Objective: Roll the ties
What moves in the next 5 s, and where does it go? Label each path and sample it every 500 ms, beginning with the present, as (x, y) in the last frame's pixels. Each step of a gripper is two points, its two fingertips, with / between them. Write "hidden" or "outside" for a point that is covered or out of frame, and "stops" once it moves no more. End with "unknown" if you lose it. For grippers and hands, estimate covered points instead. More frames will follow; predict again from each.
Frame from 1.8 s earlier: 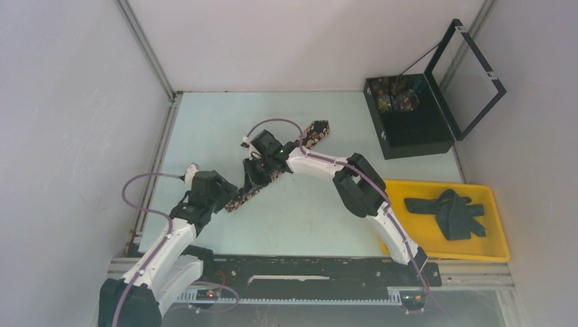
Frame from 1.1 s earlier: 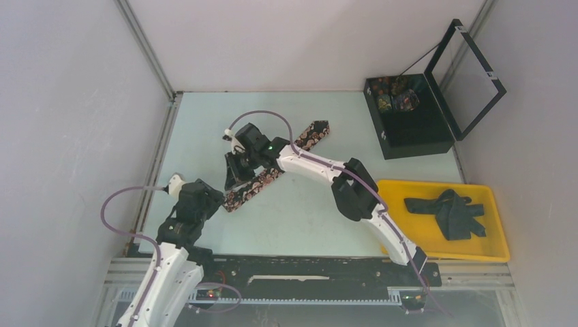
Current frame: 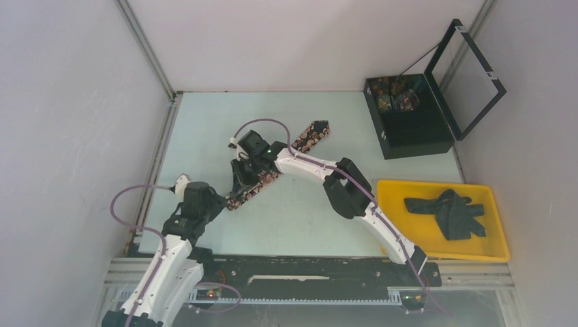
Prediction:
robot's left gripper: (214, 208)/(223, 199) (218, 207)/(227, 199) (222, 208)/(230, 200) (226, 204)/(233, 197) (233, 197)/(233, 197) (230, 201)/(230, 201) (229, 205)/(229, 205) (227, 202)/(227, 202) (233, 198)/(233, 198) (241, 193)/(241, 193) (244, 191)/(244, 191)
robot's right gripper: (234, 195)/(235, 194) (238, 194)/(238, 194) (239, 194)/(239, 194) (239, 193)/(240, 193) (240, 192)/(241, 192) (240, 192)/(242, 192) (238, 198)/(240, 198) (236, 201)/(237, 201) (236, 202)/(238, 202) (244, 199)/(245, 199) (257, 196)/(258, 196)

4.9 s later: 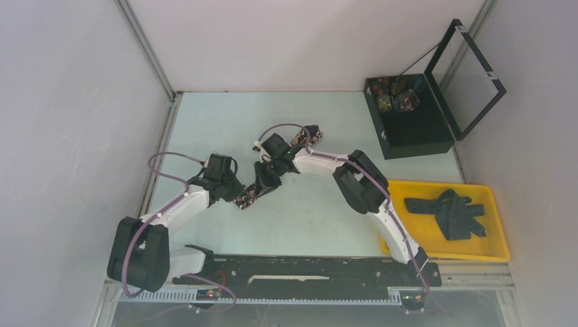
robot's left gripper: (243, 191)/(243, 191) (241, 190)/(248, 184) (233, 184)/(243, 177) (223, 188)/(225, 187) (232, 190)/(232, 190) (240, 195)/(240, 195) (240, 197)/(240, 197) (226, 196)/(230, 194) (214, 200)/(222, 195) (215, 202)/(223, 196) (221, 203)/(230, 197)
robot's right gripper: (255, 196)/(256, 196) (260, 198)/(261, 198) (261, 208)/(262, 208) (256, 211)/(257, 211) (250, 208)/(251, 208) (247, 206)/(248, 205) (250, 207)/(250, 206) (253, 197)/(254, 196) (240, 194)/(241, 193) (244, 199)/(245, 198) (247, 194)/(248, 193)

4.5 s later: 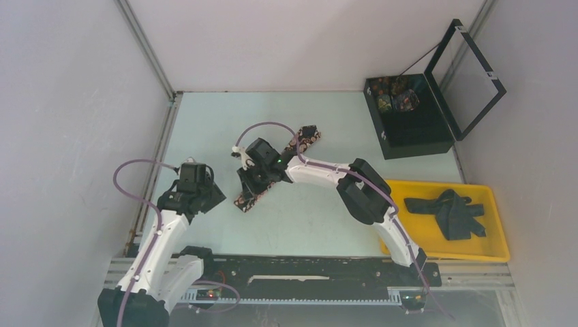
dark floral tie: (277, 169) (278, 168) (279, 168) (280, 167) (281, 167) (281, 167) (279, 167) (272, 172) (267, 175) stops
robot's left gripper: (216, 202)/(224, 196) (222, 203)/(230, 197) (229, 204)/(240, 195) (236, 205)/(245, 195) (239, 205)/(245, 194) (243, 198)/(245, 194) (241, 197)/(241, 196) (231, 200)/(231, 200) (225, 201)/(226, 200) stops

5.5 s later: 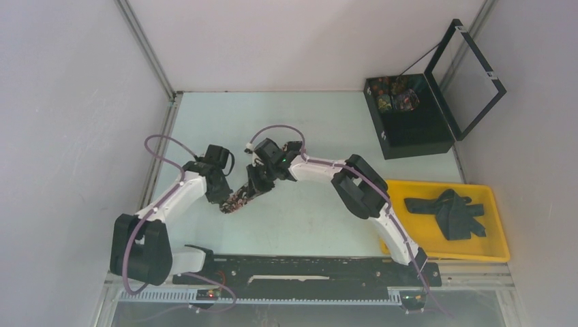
robot's left gripper: (222, 200)/(223, 200) (224, 200)/(225, 200) (223, 202)/(224, 201) (228, 201)/(229, 201) (229, 200)/(232, 200) (229, 194)/(240, 192) (225, 191)/(242, 186) (214, 182)/(232, 175) (187, 192)/(204, 180) (187, 198)/(202, 187) (187, 198)/(202, 187)
robot's right gripper: (248, 197)/(249, 197) (234, 194)/(235, 194) (229, 207)/(230, 207) (248, 197)/(249, 197) (260, 189)/(261, 189) (261, 188)/(262, 188) (261, 187)/(261, 187) (253, 189)/(253, 189) (223, 191)/(223, 190) (224, 198)/(225, 198) (232, 195)/(233, 195)

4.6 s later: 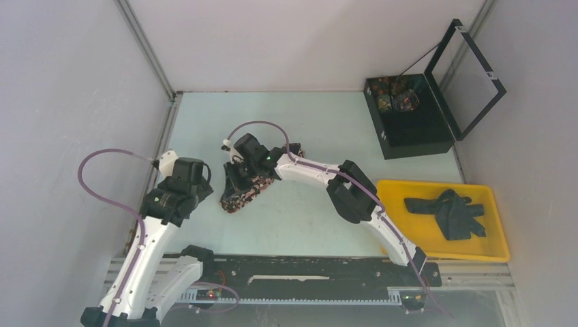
robot's left gripper: (187, 198)/(202, 187) (187, 198)/(202, 188) (196, 202)/(211, 191) (212, 206)/(227, 195) (218, 199)/(231, 190) (219, 201)/(231, 193) (219, 206)/(232, 196) (223, 206)/(233, 197) (230, 199)/(232, 197) (228, 202)/(233, 197) (225, 209)/(233, 200)
robot's right gripper: (225, 198)/(226, 198) (233, 195)/(234, 195) (237, 191)/(238, 191) (242, 189)/(243, 189) (243, 189)/(247, 188) (242, 191)/(247, 190) (239, 196)/(243, 195) (238, 198)/(241, 198) (238, 198)/(241, 197) (239, 197)/(243, 196) (255, 195)/(260, 194)

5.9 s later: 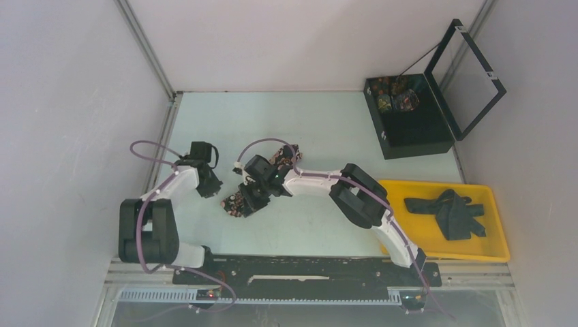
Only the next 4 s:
robot's left gripper: (213, 194)/(215, 193) (218, 200)/(218, 200) (218, 203)/(219, 202) (205, 205)/(215, 197) (202, 208)/(212, 197) (207, 210)/(216, 198) (215, 212)/(225, 199) (222, 211)/(231, 200) (225, 208)/(234, 198)
robot's right gripper: (245, 215)/(246, 215) (239, 213)/(239, 212) (235, 211)/(235, 211) (245, 214)/(247, 214) (229, 181)/(231, 181) (232, 196)/(234, 195) (235, 193)/(236, 193) stops

